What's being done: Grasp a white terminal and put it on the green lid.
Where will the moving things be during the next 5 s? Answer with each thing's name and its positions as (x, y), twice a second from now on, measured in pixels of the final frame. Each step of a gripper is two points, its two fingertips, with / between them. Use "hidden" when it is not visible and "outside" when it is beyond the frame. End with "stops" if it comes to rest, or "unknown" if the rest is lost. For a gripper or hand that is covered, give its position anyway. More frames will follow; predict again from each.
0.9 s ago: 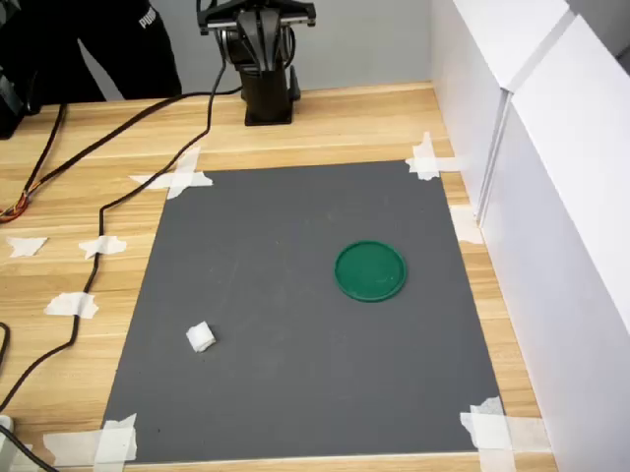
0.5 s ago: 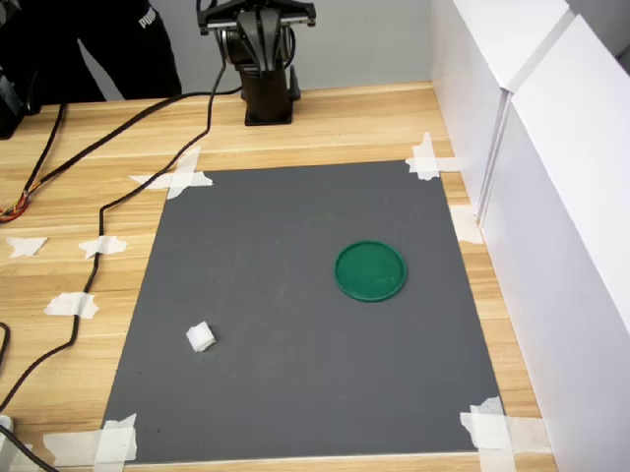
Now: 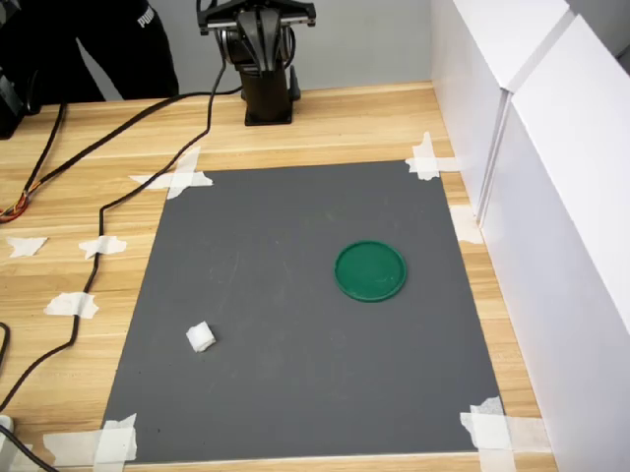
gripper: (268, 76)/(268, 76) (269, 89)/(269, 89) (247, 96)/(247, 96) (243, 122)/(235, 123) (225, 136)/(154, 154) (213, 190)/(141, 225) (218, 269)/(154, 307) (223, 295)/(165, 334) (225, 309)/(168, 348) (227, 311)/(174, 350) (212, 324)/(190, 339)

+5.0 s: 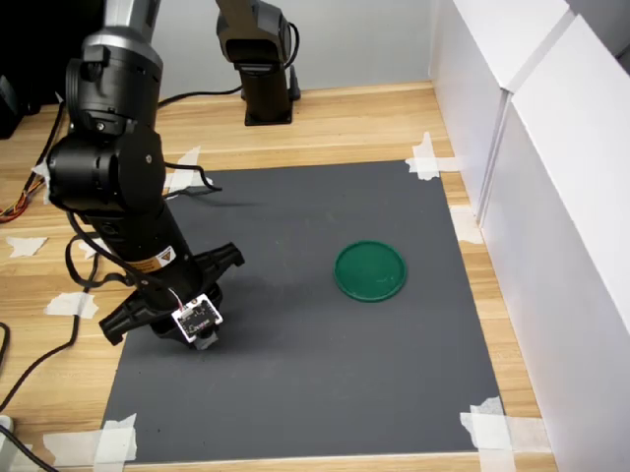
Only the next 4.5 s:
white terminal block: (204, 335) (185, 304) (294, 231) (364, 225) (363, 244) (370, 251) (374, 255) stops
gripper: (212, 324)/(190, 339) (198, 295)/(172, 310) (304, 220)/(285, 237) (364, 214)/(351, 231) (364, 238)/(352, 254) (365, 244)/(354, 260) (379, 233)/(361, 265) (361, 198)/(349, 208) (203, 97)/(203, 97) (239, 78)/(239, 78)

